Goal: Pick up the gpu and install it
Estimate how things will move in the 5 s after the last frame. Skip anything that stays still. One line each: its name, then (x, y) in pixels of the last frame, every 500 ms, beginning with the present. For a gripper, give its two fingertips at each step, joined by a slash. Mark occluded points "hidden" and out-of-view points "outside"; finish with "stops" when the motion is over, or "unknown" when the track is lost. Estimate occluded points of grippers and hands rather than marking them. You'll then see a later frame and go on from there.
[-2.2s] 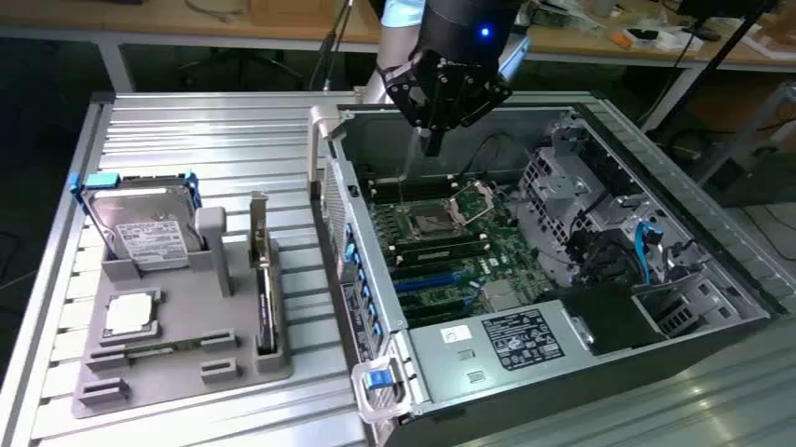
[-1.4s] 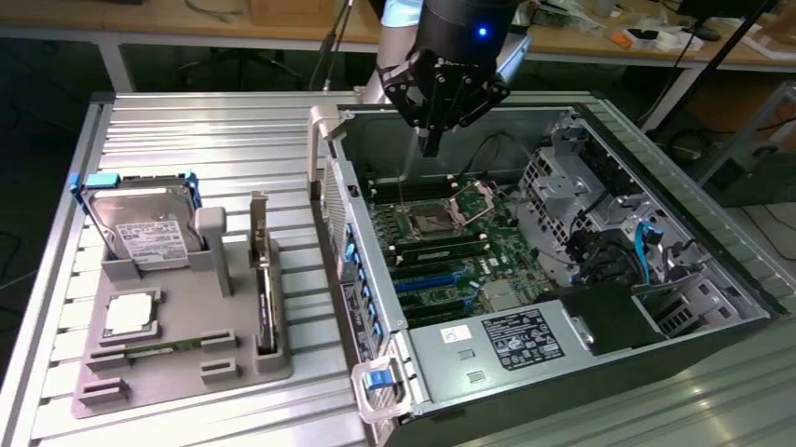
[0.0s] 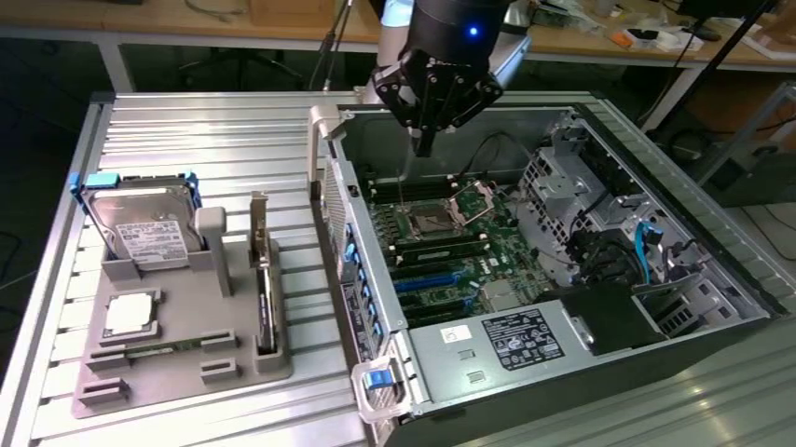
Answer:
gripper: (421, 149)/(421, 149) (419, 150)/(419, 150) (416, 150)/(416, 150) (414, 150)/(413, 150) (410, 150)/(409, 150) (405, 150)/(405, 150) (401, 151)/(400, 151) stops

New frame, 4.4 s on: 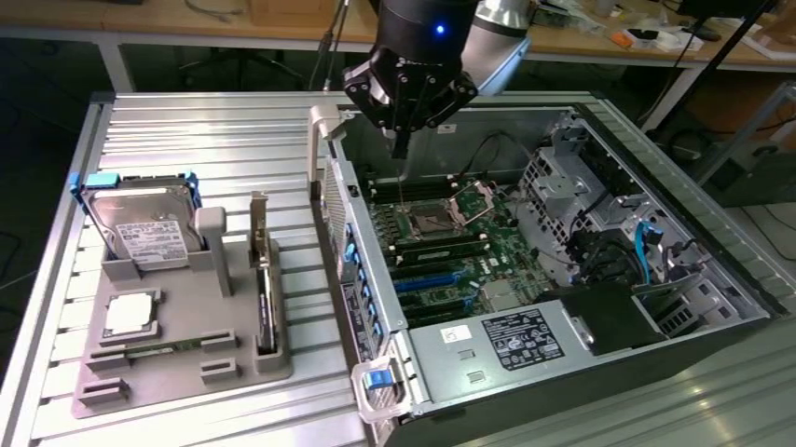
gripper: (397, 151)/(397, 151) (395, 151)/(395, 151) (393, 151)/(392, 151) (389, 151)/(389, 151) (386, 151)/(386, 151) (383, 152)/(383, 152) (380, 152)/(380, 152) (377, 152)/(376, 152) (374, 152)/(373, 152) (370, 152)/(370, 152) (367, 153)/(367, 153)

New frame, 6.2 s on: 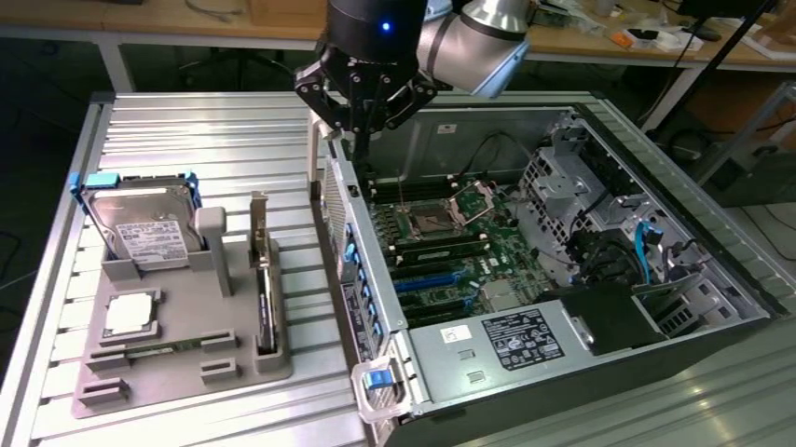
gripper: (359, 153)/(359, 153) (356, 153)/(355, 153) (353, 153)/(352, 153) (349, 154)/(348, 154) (345, 154)/(345, 154) (342, 154)/(342, 154) (339, 154)/(339, 154) (336, 154)/(336, 154) (333, 154)/(333, 154) (330, 155)/(329, 155) (326, 155)/(326, 155)

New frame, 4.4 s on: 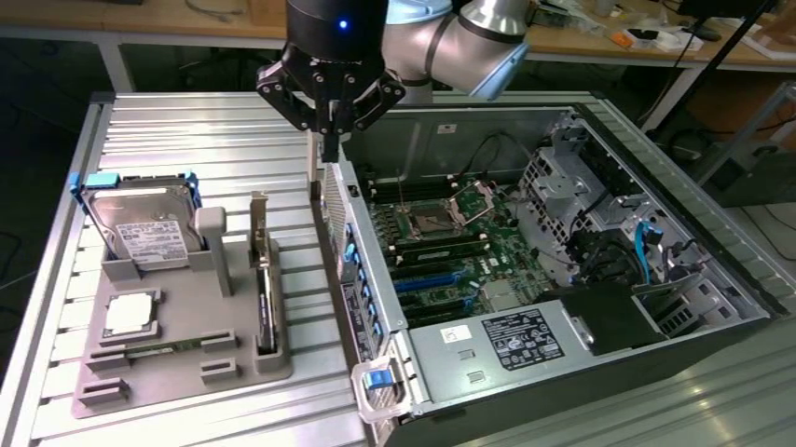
gripper: (331, 155)/(330, 155) (327, 155)/(326, 155) (323, 155)/(322, 155) (319, 155)/(318, 155) (315, 156)/(314, 156) (311, 156)/(310, 156) (308, 157)/(307, 157) (305, 158)/(304, 158) (301, 158)/(300, 158) (297, 159)/(296, 159) (292, 160)/(292, 160)

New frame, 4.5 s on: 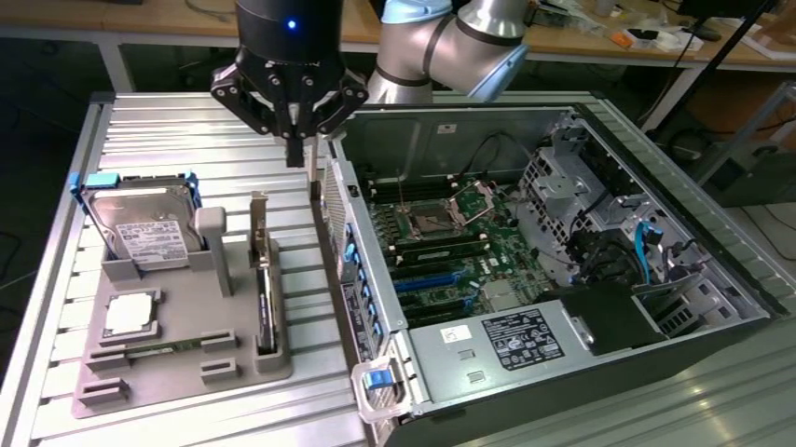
gripper: (297, 159)/(296, 159) (292, 160)/(292, 160) (289, 160)/(288, 160) (286, 161)/(285, 161) (283, 162)/(282, 162) (279, 162)/(278, 162) (276, 162)/(276, 162) (272, 163)/(271, 163) (267, 164)/(267, 164) (262, 165)/(262, 165) (257, 166)/(256, 166)

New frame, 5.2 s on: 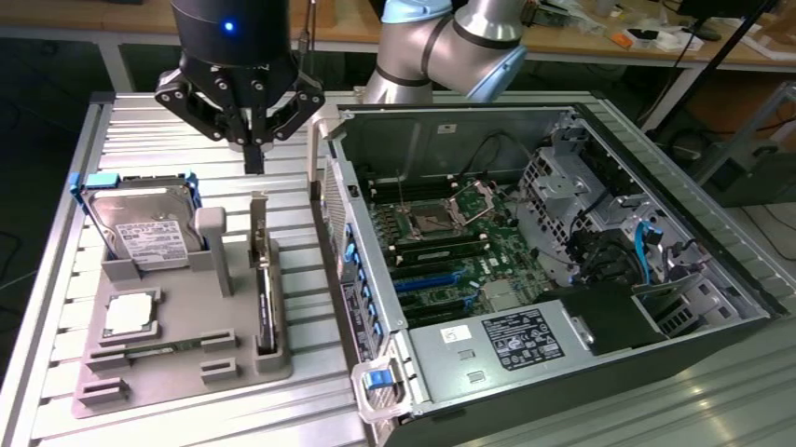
gripper: (256, 166)/(255, 166) (255, 166)/(255, 166) (255, 166)/(255, 166) (255, 166)/(254, 166) (267, 166)/(242, 166) (277, 164)/(232, 165) stops

